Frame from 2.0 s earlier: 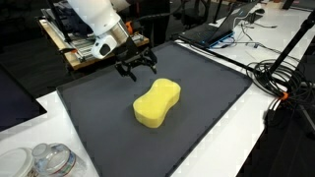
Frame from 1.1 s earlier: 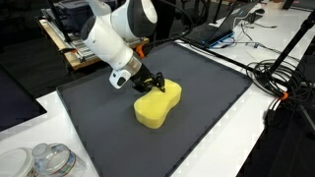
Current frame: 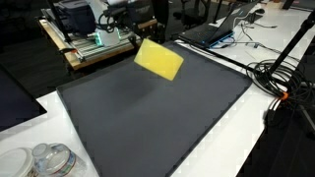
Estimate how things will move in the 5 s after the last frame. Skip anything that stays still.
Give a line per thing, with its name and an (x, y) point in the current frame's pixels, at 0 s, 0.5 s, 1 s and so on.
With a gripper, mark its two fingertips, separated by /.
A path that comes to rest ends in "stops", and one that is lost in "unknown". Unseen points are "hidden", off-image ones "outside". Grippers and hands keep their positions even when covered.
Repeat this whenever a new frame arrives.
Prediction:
yellow sponge: (158, 59) hidden hidden hidden hidden (175, 87) stops
gripper: (153, 59)/(155, 58) outside outside outside outside outside outside outside (168, 6)/(179, 12) (173, 17)/(182, 22) (176, 15)/(183, 24)

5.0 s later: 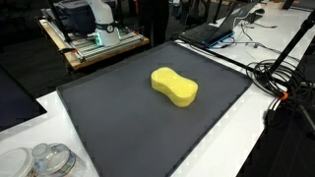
gripper: (176, 15)/(183, 24) (198, 20)/(199, 27) (207, 27)/(205, 32) (202, 34)/(199, 36) (185, 42)/(185, 42) (165, 47)/(169, 45) (145, 55)/(155, 49) (137, 56)/(150, 50) (139, 56)/(153, 47) (138, 60)/(153, 48) (140, 69)/(153, 54)

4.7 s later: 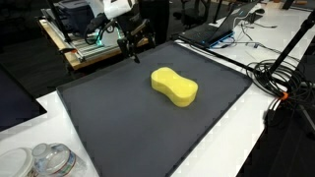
gripper: (138, 63)/(152, 49) (143, 73)/(156, 56) (156, 83)/(166, 64) (170, 87)/(176, 68) (182, 88)/(179, 71) (203, 81)/(191, 66) (220, 68)/(200, 58) (221, 58)/(205, 49) (209, 53)/(201, 45) (183, 55)/(185, 48) (161, 64)/(171, 56)

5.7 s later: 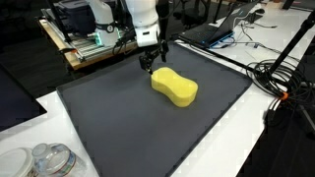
yellow sponge: (175, 87) (175, 87) (176, 87) (179, 85) (177, 70) (173, 58) (168, 51) (164, 45) (162, 44) (157, 51) (150, 59)
gripper: (151, 73)/(163, 63) (147, 79)/(159, 67) (151, 84)/(160, 74) (159, 80)/(163, 76) (159, 64)/(160, 63) (151, 42)/(152, 42) (145, 34)/(145, 35) (146, 32)/(146, 33) (152, 24)/(152, 25) (151, 19)/(155, 28) (151, 13)/(159, 30)

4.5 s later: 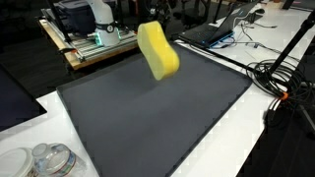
yellow sponge: (157, 51) (151, 58) (158, 60) stops
gripper: (151, 19)/(155, 28) (151, 13)/(159, 30) (153, 18)/(161, 33) (163, 22)/(171, 28) (167, 24)/(175, 24) (175, 34)/(181, 31) (176, 37)/(180, 35) (173, 33)/(178, 30) (165, 29)/(169, 22) (155, 25)/(160, 18) (146, 24)/(153, 15)

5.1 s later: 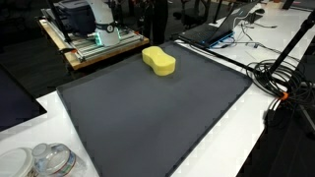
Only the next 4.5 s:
gripper: (144, 24)/(152, 15) (130, 31)/(140, 20) (121, 42)/(132, 29) (128, 55)/(138, 41) (134, 69)/(143, 53) (144, 73)/(147, 56) (160, 72)/(158, 56) (175, 67)/(169, 52) (184, 63)/(174, 50) (191, 58)/(181, 46)

